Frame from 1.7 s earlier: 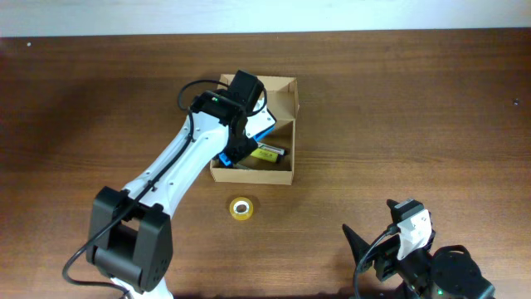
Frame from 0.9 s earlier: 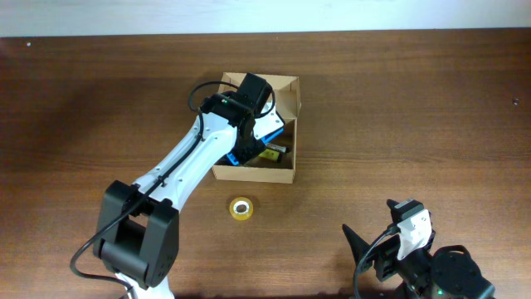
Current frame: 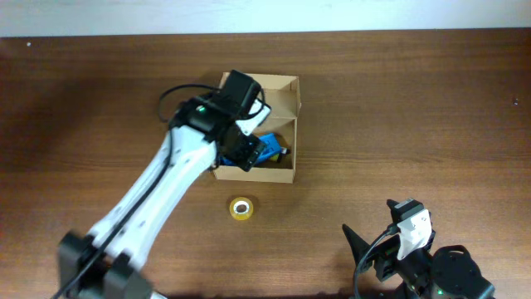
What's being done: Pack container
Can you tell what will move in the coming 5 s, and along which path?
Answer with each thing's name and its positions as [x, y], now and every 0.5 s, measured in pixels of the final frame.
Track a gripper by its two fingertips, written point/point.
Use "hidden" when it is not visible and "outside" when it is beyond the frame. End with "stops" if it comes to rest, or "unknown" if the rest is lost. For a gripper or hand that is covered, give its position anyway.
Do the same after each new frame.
yellow tape roll: [241, 208] [241, 208] [241, 208] [241, 208] [241, 208] [241, 208] [244, 210] [246, 213] [260, 216] hidden hidden
robot's left gripper: [223, 139]/[251, 156] [201, 184]/[248, 174] [199, 238]/[231, 206] [212, 243]/[237, 209] [224, 239]/[245, 209] [224, 238]/[242, 208] [236, 227]/[246, 211] [241, 221]/[244, 217] [253, 223]/[255, 220] [249, 222]/[252, 219] [227, 161]/[231, 157]

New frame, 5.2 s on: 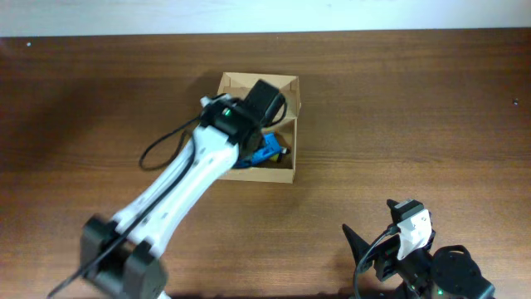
cardboard box with hinged lid: [256, 128] [256, 128] [256, 128] [256, 128] [256, 128] [256, 128] [256, 128] [256, 128] [256, 128] [255, 124] [253, 117]
robot's left gripper: [230, 148]/[236, 145] [237, 149]/[245, 145] [231, 138]/[264, 123] [215, 128]/[256, 105] [215, 128]/[256, 105] [199, 123]/[234, 93] [164, 85]/[164, 85] [178, 96]/[178, 96] [209, 108]/[209, 108] [224, 103]/[224, 103] [224, 101]/[224, 101]
robot's right gripper: [344, 226]/[386, 202] [344, 226]/[386, 202] [344, 226]/[386, 202] [344, 226]/[386, 202] [348, 214]/[392, 193] [316, 139]/[367, 122] [312, 109]/[312, 109] [347, 100]/[347, 100] [314, 121]/[314, 121] [291, 110]/[291, 110] [287, 101]/[287, 101]

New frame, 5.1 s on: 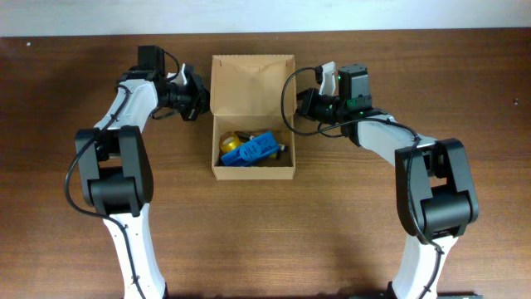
cardboard box with hinged lid: [253, 117] [252, 128] [250, 139] [249, 148] stops
robot's left gripper: [224, 100]/[224, 100] [223, 83]/[223, 83] [220, 79]/[220, 79] [228, 98]/[228, 98] [223, 90]/[223, 90] [206, 83]/[206, 83] [202, 80]/[202, 80] [175, 65]/[215, 54] [150, 58]/[204, 63] [150, 103]/[211, 124] [98, 235]/[161, 260]
robot's right gripper: [286, 101]/[286, 101] [285, 92]/[285, 92] [288, 81]/[288, 81] [274, 113]/[274, 113] [253, 150]/[253, 150] [248, 158]/[248, 158] [234, 152]/[243, 149] [250, 102]/[289, 90] [330, 141]/[373, 112] [369, 221]/[416, 186] [378, 238]/[427, 202]

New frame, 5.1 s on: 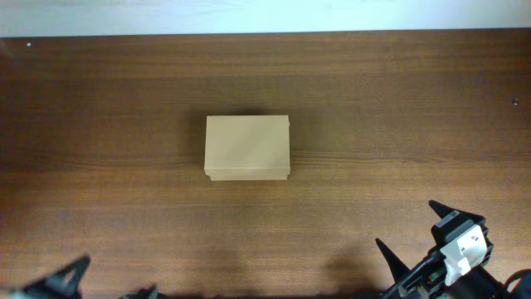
robot's left gripper: [95, 252]/[156, 277] [111, 267]/[161, 270] [113, 229]/[166, 231] [120, 210]/[171, 210] [121, 217]/[168, 213] [130, 222]/[175, 220] stops
robot's right gripper: [378, 238]/[427, 202] [378, 238]/[427, 202] [378, 238]/[427, 202] [378, 238]/[427, 202] [378, 238]/[427, 202] [378, 238]/[427, 202] [378, 238]/[427, 202] [378, 240]/[426, 205] [365, 227]/[409, 205] [358, 216]/[399, 205] [361, 217]/[401, 212]

